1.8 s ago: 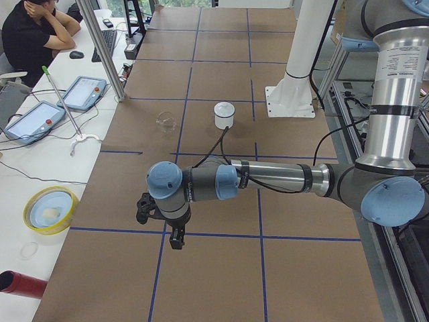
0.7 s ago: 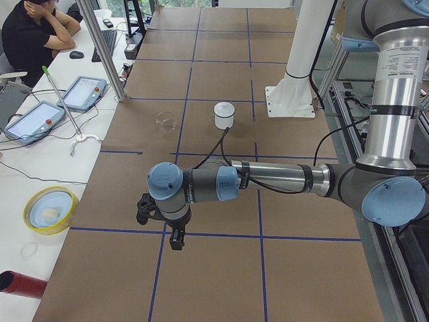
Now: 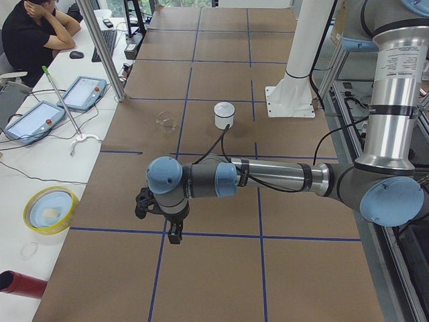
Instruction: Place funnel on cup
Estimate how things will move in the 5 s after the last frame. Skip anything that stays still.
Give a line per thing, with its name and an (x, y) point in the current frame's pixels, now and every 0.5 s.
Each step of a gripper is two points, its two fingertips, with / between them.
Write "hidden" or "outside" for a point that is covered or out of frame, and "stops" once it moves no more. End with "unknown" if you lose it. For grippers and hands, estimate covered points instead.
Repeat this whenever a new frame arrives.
white round lid: (224, 109) (224, 109) (224, 109) (224, 109) (224, 109) (224, 109) (224, 108) (223, 105) (222, 102) (228, 114) (234, 129)
black two-finger gripper: (174, 243)/(176, 237) (179, 189)/(179, 185) (186, 152)/(187, 148) (196, 125)/(198, 122) (208, 118)/(211, 115) (220, 113)/(223, 109) (227, 108)/(230, 105) (225, 104)/(227, 101) (223, 100)/(225, 98) (229, 113)/(230, 111) (235, 128)/(237, 126)

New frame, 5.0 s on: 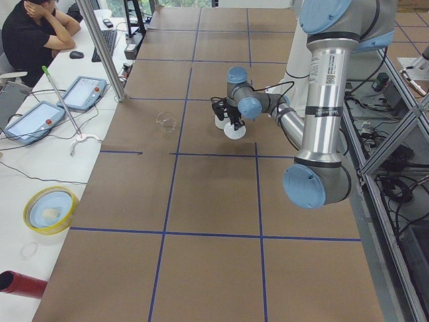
white round lid: (235, 131) (236, 136) (235, 138) stops
black two-finger gripper: (236, 129)/(237, 127) (237, 135)/(239, 133) (226, 131)/(229, 129) (213, 126)/(217, 124) (200, 121)/(205, 118) (185, 121)/(190, 118) (171, 122)/(176, 119) (168, 125)/(173, 121) (167, 127)/(172, 123) (168, 129)/(171, 126) (168, 131)/(171, 129)

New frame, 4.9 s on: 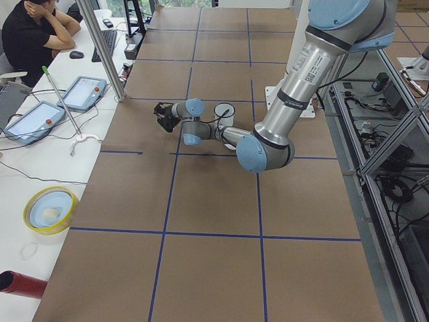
clear glass funnel: (166, 122) (165, 121) (172, 116) (185, 107) (197, 98) (210, 95) (224, 98) (225, 103) (225, 106) stops
black two-finger gripper: (168, 131)/(171, 129) (167, 130)/(169, 128) (171, 122)/(173, 120) (180, 109)/(182, 108) (188, 96)/(190, 95) (200, 92)/(202, 90) (214, 95)/(216, 94) (215, 100)/(217, 99) (216, 103)/(218, 102) (215, 103)/(219, 103) (213, 102)/(221, 104)

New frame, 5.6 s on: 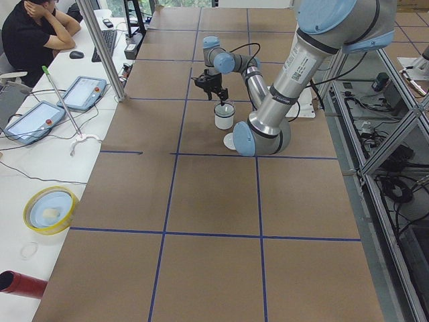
black two-finger gripper: (210, 100)/(223, 105) (196, 117)/(204, 118) (183, 134)/(186, 132) (172, 162)/(174, 157) (165, 201)/(167, 196) (158, 240)/(160, 234) (162, 239)/(164, 234) (167, 237)/(169, 232) (173, 237)/(174, 232) (179, 240)/(181, 234) (182, 242)/(184, 237)

